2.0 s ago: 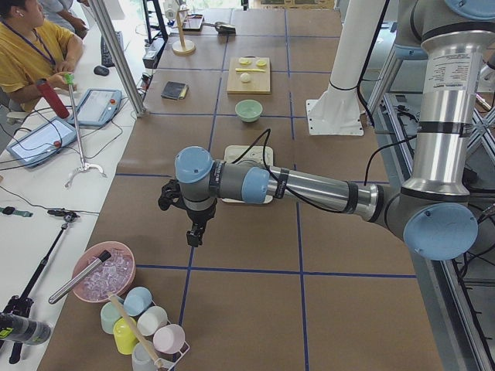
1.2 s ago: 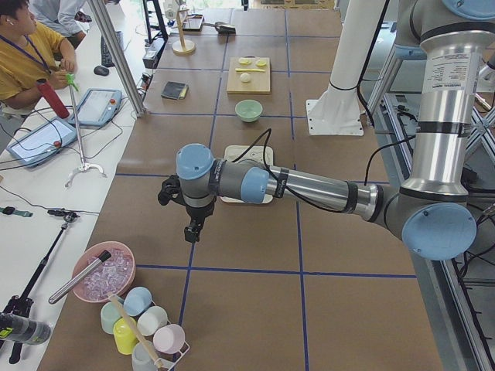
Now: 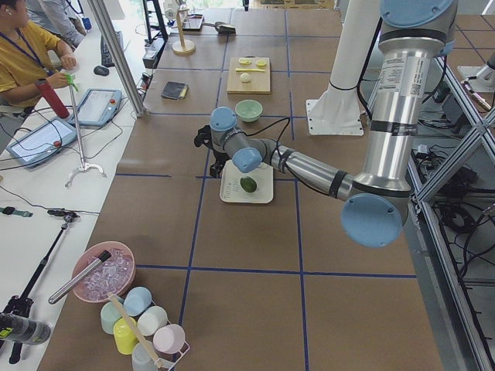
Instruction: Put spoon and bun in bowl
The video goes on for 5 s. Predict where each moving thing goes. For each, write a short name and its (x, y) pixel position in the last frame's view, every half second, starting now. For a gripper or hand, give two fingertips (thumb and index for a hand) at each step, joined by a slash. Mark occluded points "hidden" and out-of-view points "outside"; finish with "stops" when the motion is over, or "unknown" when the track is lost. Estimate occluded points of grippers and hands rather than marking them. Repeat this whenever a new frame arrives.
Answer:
white spoon: hidden hidden (249, 159) (249, 159) (249, 159) (249, 159) (246, 137) (243, 111) stops
hand on the right: (63, 61)/(67, 69) (59, 61)/(63, 70) (54, 62)/(59, 71) (53, 62)/(57, 71) (53, 63)/(56, 72) (53, 64)/(56, 73) (53, 64)/(56, 73) (53, 63)/(55, 73) (51, 65)/(51, 73) (50, 66)/(47, 73) (48, 66)/(44, 73)
robot's left gripper: (218, 176)/(230, 160) (231, 162)/(239, 148) (238, 160)/(245, 148) (235, 163)/(243, 152) (237, 163)/(243, 154) (240, 160)/(241, 157) (239, 140)/(240, 138) (240, 114)/(241, 112) (242, 107)/(243, 105) (240, 107)/(242, 103) (232, 116)/(234, 110)
robot's right gripper: (249, 12)/(247, 8) (250, 13)/(248, 8) (250, 13)/(248, 8) (250, 13)/(248, 9) (250, 13)/(248, 9) (250, 13)/(248, 9) (250, 13)/(248, 9) (250, 13)/(248, 9) (249, 14)/(247, 10) (249, 15)/(246, 11) (250, 24)/(247, 20)

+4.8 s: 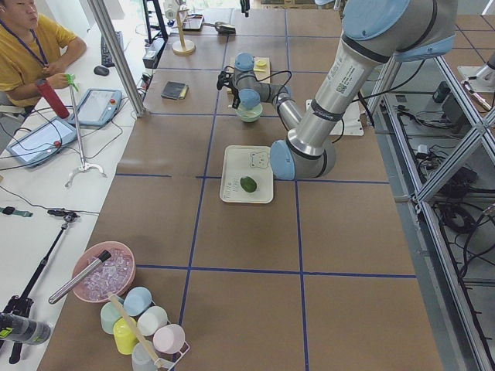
hand on the left: (66, 75)/(72, 80) (66, 75)/(72, 80) (66, 75)/(72, 80) (66, 75)/(72, 80) (66, 75)/(72, 79) (65, 74)/(71, 79) (65, 73)/(71, 78) (84, 69)/(91, 73) (101, 65)/(108, 70) stops
robot's left gripper: (237, 109)/(238, 103) (229, 125)/(232, 119) (224, 139)/(230, 131) (224, 141)/(231, 132) (224, 141)/(232, 132) (224, 141)/(232, 132) (224, 140)/(232, 131) (225, 140)/(233, 130) (228, 142)/(235, 132) stops
robot's right gripper: (250, 18)/(246, 14) (248, 34)/(247, 30) (246, 64)/(248, 59) (244, 77)/(246, 70) (245, 81)/(247, 73) (246, 82)/(248, 74) (247, 81)/(248, 77) (247, 79)/(248, 77) (244, 88)/(246, 85) (246, 102)/(249, 99) (248, 103)/(253, 95)

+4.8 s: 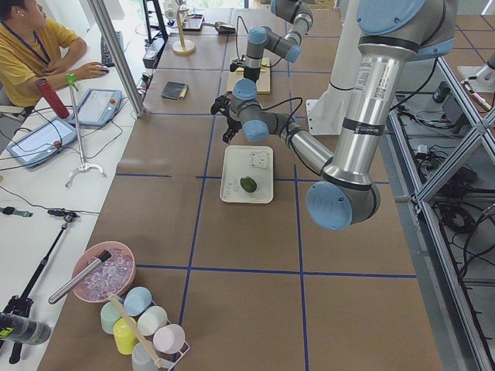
hand on the left: (101, 65)/(109, 70) (101, 65)/(109, 71) (101, 66)/(110, 71) (101, 66)/(110, 71) (101, 66)/(110, 71) (101, 66)/(110, 71) (101, 66)/(110, 71) (100, 65)/(110, 70) (90, 58)/(100, 61) (80, 65)/(88, 71) (69, 72)/(77, 82)
robot's left gripper: (228, 143)/(236, 132) (222, 154)/(231, 144) (197, 195)/(211, 185) (175, 241)/(194, 228) (189, 255)/(205, 231) (198, 254)/(209, 229) (198, 254)/(209, 229) (191, 244)/(204, 220) (192, 248)/(205, 224) stops
robot's right gripper: (247, 105)/(251, 99) (248, 92)/(253, 85) (246, 59)/(247, 51) (247, 22)/(245, 15) (250, 7)/(247, 1) (250, 7)/(247, 1) (248, 7)/(246, 1) (243, 8)/(241, 2) stops

